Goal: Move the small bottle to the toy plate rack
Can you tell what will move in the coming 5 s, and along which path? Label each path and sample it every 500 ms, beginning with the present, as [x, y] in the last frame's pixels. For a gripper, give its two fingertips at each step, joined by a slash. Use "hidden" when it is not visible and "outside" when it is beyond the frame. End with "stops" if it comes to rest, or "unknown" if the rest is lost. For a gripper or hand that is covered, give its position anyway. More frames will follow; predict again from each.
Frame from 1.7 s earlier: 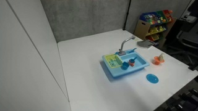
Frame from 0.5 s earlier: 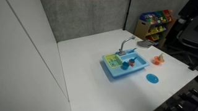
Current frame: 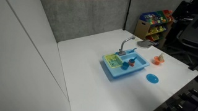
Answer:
gripper: [193, 28]/[174, 28] [190, 28]/[171, 27] [181, 28]/[164, 27] [176, 32]/[161, 31] [173, 41]/[159, 40] [169, 45]/[157, 44] [169, 46]/[157, 46] [169, 48]/[158, 47] [168, 49]/[157, 47] [168, 51]/[157, 49] [170, 53]/[159, 52]

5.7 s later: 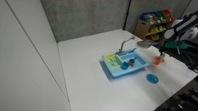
small cream bottle: [162, 57] [163, 56] [163, 53] [163, 48] [157, 47] [152, 49] [152, 49] [144, 49] [135, 49] [128, 50] [122, 52]
orange toy plate: [159, 60] [161, 60] [161, 63] [162, 64] stops
gripper: [170, 57]/[161, 55] [167, 57]/[163, 57] [166, 53]/[163, 52] [166, 47]/[163, 47] [160, 47]/[156, 47] [155, 49]/[151, 49] [155, 49]/[151, 49] [147, 49]/[143, 49] [137, 48]/[134, 48] [130, 49]/[127, 49] [124, 52]/[121, 52]

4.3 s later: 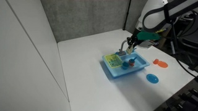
small cream bottle: [130, 49] [123, 51] [121, 55] [120, 58] [121, 59] [121, 59] [122, 59] [123, 58] [124, 58] [122, 58] [118, 58]
gripper: [133, 48]/[129, 48] [125, 50]/[122, 50] [123, 54]/[120, 54] [123, 56]/[120, 56] [123, 57]/[120, 57] [123, 59]/[120, 59] [123, 58]/[120, 58] [125, 58]/[123, 58] [126, 57]/[123, 57] [124, 55]/[121, 56] [123, 57]/[120, 57]

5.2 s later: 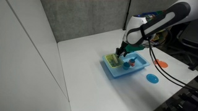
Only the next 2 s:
gripper: [124, 56]/[118, 57] [129, 49]/[120, 50] [140, 43]/[130, 44] [153, 37]/[143, 38] [172, 29]/[160, 31]

